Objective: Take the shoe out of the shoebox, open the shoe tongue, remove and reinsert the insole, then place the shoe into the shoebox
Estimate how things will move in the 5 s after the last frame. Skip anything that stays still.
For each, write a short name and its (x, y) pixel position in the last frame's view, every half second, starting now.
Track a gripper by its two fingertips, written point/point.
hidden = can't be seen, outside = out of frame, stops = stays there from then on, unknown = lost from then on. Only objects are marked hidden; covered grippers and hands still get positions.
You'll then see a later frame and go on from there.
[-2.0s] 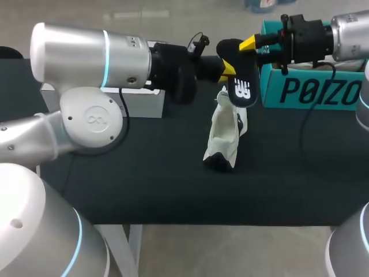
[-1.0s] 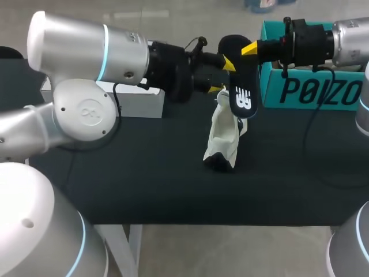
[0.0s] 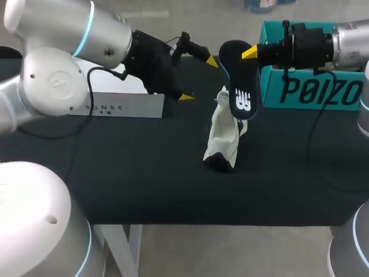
black insole: (240, 78) (239, 79) (238, 79) (237, 80) (233, 82) (229, 85) (227, 88) (229, 91) (229, 92) (230, 91) (232, 91)
robot's left gripper: (214, 67)/(194, 95) (212, 64)/(187, 91) (205, 72)/(176, 93) (216, 43)/(182, 58) (243, 26)/(207, 39) (247, 32)/(209, 40) (248, 38)/(209, 44) (252, 42)/(213, 47) (260, 29)/(223, 42) (242, 25)/(210, 50) (232, 32)/(207, 62)
robot's right gripper: (242, 57)/(242, 58) (242, 57)/(242, 59) (241, 56)/(241, 58) (238, 59)/(238, 60) (232, 63)/(232, 64) (230, 64)/(230, 65) (229, 66)/(229, 68) (230, 69)/(231, 70) (230, 69)/(231, 71) (233, 69)/(234, 71) (234, 68)/(234, 69)

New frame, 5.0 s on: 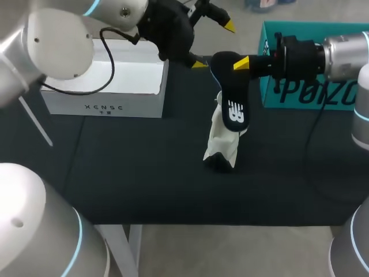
black insole: (232, 91) (234, 89) (237, 78) (230, 78) (230, 83) (229, 87) (227, 88) (225, 89) (225, 89) (223, 97) (221, 106)
robot's left gripper: (232, 32)/(207, 62) (227, 33)/(207, 65) (214, 50)/(198, 79) (217, 47)/(209, 76) (222, 56)/(220, 64) (222, 64)/(221, 66) (217, 72)/(216, 74) (214, 73)/(213, 75) (213, 73)/(213, 75) (213, 73)/(213, 75) (215, 99)/(215, 100)
robot's right gripper: (234, 68)/(234, 69) (234, 68)/(234, 70) (239, 54)/(239, 56) (230, 56)/(230, 58) (229, 61)/(229, 63) (230, 61)/(230, 68) (250, 60)/(259, 88) (267, 74)/(277, 101) (283, 78)/(295, 103) (293, 88)/(304, 106) (293, 83)/(305, 101)

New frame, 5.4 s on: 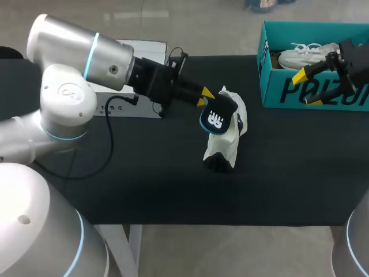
black insole: (219, 114) (219, 119) (216, 138) (216, 143) (217, 143) (221, 140) (222, 138) (222, 135) (222, 133) (222, 131) (223, 126)
robot's left gripper: (213, 99)/(212, 101) (213, 104)/(212, 106) (209, 131)/(208, 132) (212, 129)/(211, 131) (215, 132)/(214, 133) (219, 132)/(218, 133) (219, 128)/(218, 129) (221, 127)/(221, 128) (227, 124)/(218, 135) (217, 132)/(216, 133) (218, 128)/(217, 129)

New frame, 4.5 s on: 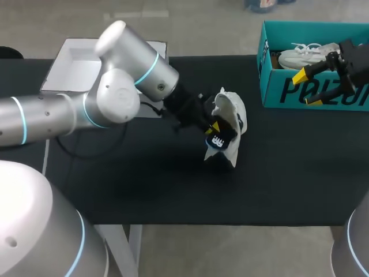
black insole: (222, 131) (223, 126) (225, 127) stops
robot's left gripper: (217, 132)/(216, 133) (218, 128)/(217, 129) (220, 128)/(219, 129) (227, 127)/(220, 134) (223, 128)/(222, 129) (231, 121)/(226, 126) (224, 129)/(223, 130) (225, 126)/(224, 127) (229, 124)/(220, 134) (222, 132)/(221, 133) (230, 136)/(229, 137)

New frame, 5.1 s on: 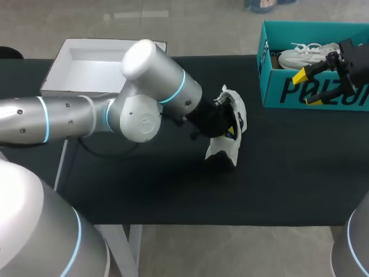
robot's left gripper: (231, 134)/(229, 136) (228, 125)/(219, 134) (226, 139)/(226, 139) (230, 122)/(221, 130) (221, 124)/(219, 124) (222, 140)/(222, 140) (221, 149)/(221, 149) (222, 128)/(222, 128) (231, 120)/(220, 120) (239, 119)/(212, 117) (238, 103)/(212, 104)

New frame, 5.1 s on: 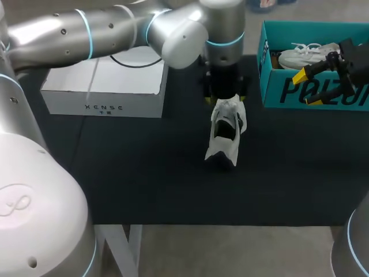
black insole: (227, 131) (227, 131) (227, 131) (227, 131) (227, 131) hidden hidden hidden hidden (220, 110) (215, 109)
white sneaker with black heel: (227, 130) (227, 130) (227, 130) (227, 130) (227, 130) (227, 130) (227, 130) (225, 124) (223, 114) (225, 110) (221, 109)
robot's left gripper: (239, 99)/(212, 100) (229, 101)/(221, 102) (226, 101)/(226, 101) (228, 112)/(228, 112) (225, 128)/(218, 141) (227, 134)/(218, 159) (219, 150)/(210, 173) (220, 157)/(218, 163) (209, 146)/(207, 150) (189, 125)/(184, 127) (179, 119)/(173, 119)

